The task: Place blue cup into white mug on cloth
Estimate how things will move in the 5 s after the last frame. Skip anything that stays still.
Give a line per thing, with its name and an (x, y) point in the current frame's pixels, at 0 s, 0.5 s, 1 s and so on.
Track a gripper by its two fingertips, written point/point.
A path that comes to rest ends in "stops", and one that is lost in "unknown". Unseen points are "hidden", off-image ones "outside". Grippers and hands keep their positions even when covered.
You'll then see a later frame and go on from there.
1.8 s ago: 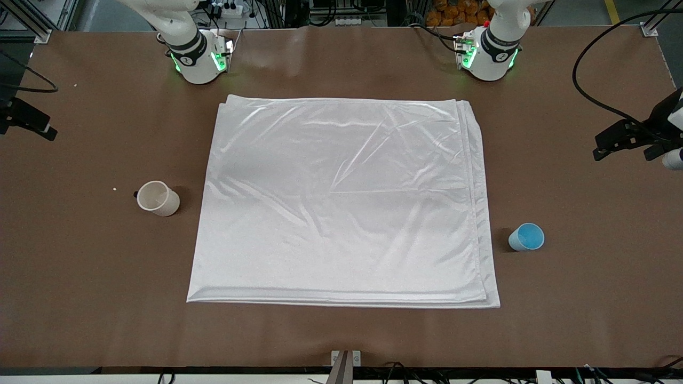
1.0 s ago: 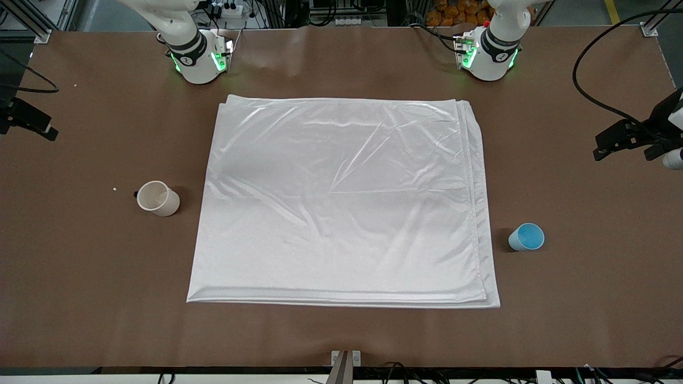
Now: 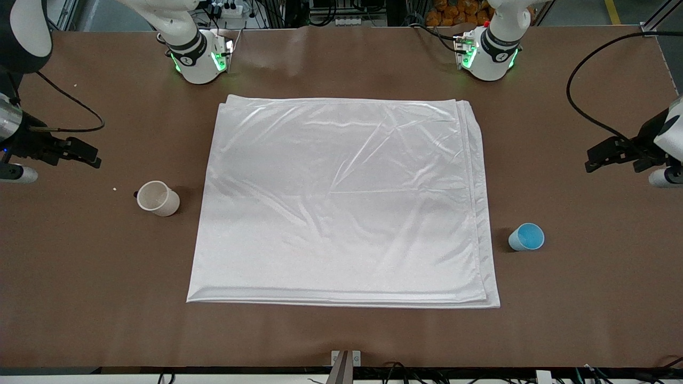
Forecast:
white mug: (158, 198) (158, 198) (158, 198) (158, 198) (158, 198) (158, 198) (158, 198) (158, 198) (158, 198) (178, 200) (237, 192)
left gripper: (98, 167)/(100, 159) (105, 177)/(106, 169) (117, 179)/(116, 168) (125, 184)/(122, 172) (129, 189)/(125, 179) (132, 191)/(129, 185) (137, 194)/(139, 184) (138, 198)/(143, 184) (139, 199)/(143, 185) (158, 200)/(161, 188) (217, 194)/(220, 185)
right gripper: (587, 172)/(589, 154) (569, 193)/(569, 178) (552, 214)/(552, 202) (540, 225)/(540, 215) (532, 232)/(532, 222) (526, 236)/(526, 226) (526, 237)/(526, 229) (529, 239)/(528, 229) (529, 241)/(528, 232) (536, 238)/(535, 229) (534, 230)/(533, 222)

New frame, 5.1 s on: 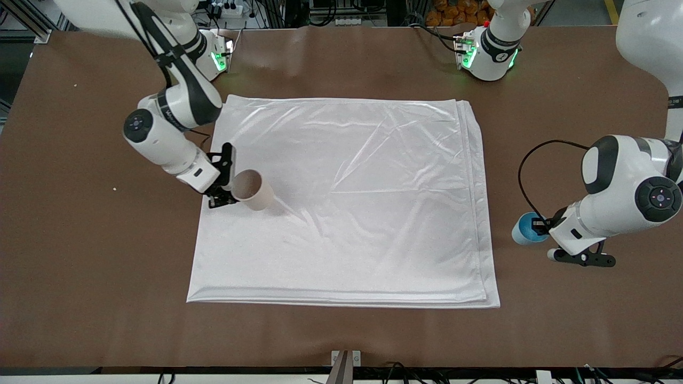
white mug: (252, 190) (299, 183) (311, 189) (320, 194) stops
blue cup: (530, 228) (528, 227) (531, 223) (532, 219) (530, 216) (515, 211) (471, 191) (420, 171) (365, 161) (342, 164) (330, 175)
left gripper: (232, 192)/(235, 185) (281, 187)/(283, 179) (294, 191)/(296, 185) (306, 197)/(308, 190) (308, 202)/(311, 193) (295, 210)/(304, 191) (260, 207)/(267, 188) (213, 197)/(220, 179) (129, 191)/(144, 182) (59, 185)/(103, 159) (56, 177)/(97, 149)
right gripper: (533, 228)/(533, 220) (529, 226)/(529, 219) (533, 221)/(533, 213) (534, 216)/(534, 208) (533, 214)/(533, 205) (518, 207)/(518, 199) (473, 187)/(473, 178) (419, 164)/(419, 155) (358, 155)/(359, 146) (332, 160)/(333, 153) (319, 172)/(321, 164)

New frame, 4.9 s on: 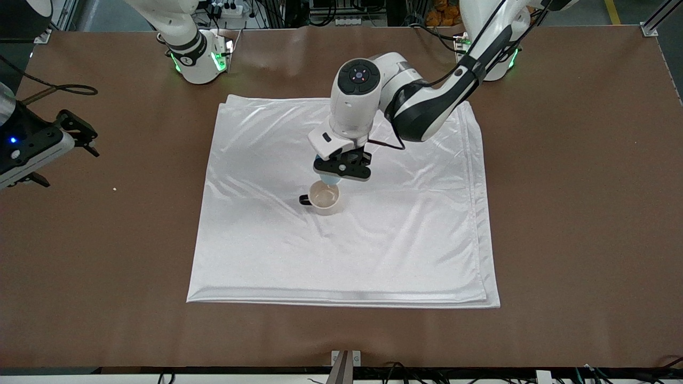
blue cup: (331, 173) (328, 182) (326, 189) (326, 192) (325, 196) stops
left gripper: (48, 186)/(98, 156) (92, 137)/(90, 117) (96, 125)/(95, 107) (100, 124)/(99, 106) (97, 125)/(97, 110) (85, 130)/(87, 118) (74, 135)/(78, 126) (77, 142)/(81, 133) (73, 145)/(77, 136) stops
right gripper: (319, 170)/(321, 162) (318, 180)/(320, 173) (314, 187)/(318, 180) (312, 189)/(316, 180) (308, 190)/(315, 180) (318, 191)/(323, 180) (344, 201)/(342, 184) (405, 210)/(397, 191) (443, 213)/(436, 193) (493, 212)/(488, 191) (534, 207)/(531, 185)

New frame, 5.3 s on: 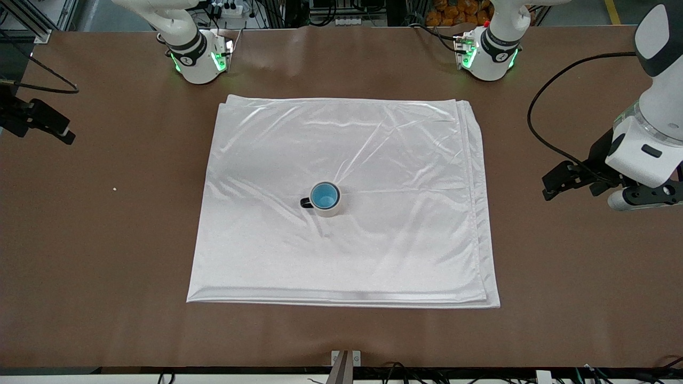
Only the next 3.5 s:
right gripper: (546, 199)/(543, 179) (558, 182)/(556, 164) (566, 169)/(565, 150) (571, 165)/(570, 145) (574, 163)/(572, 143) (580, 158)/(579, 138) (578, 158)/(577, 137) (575, 156)/(574, 134)

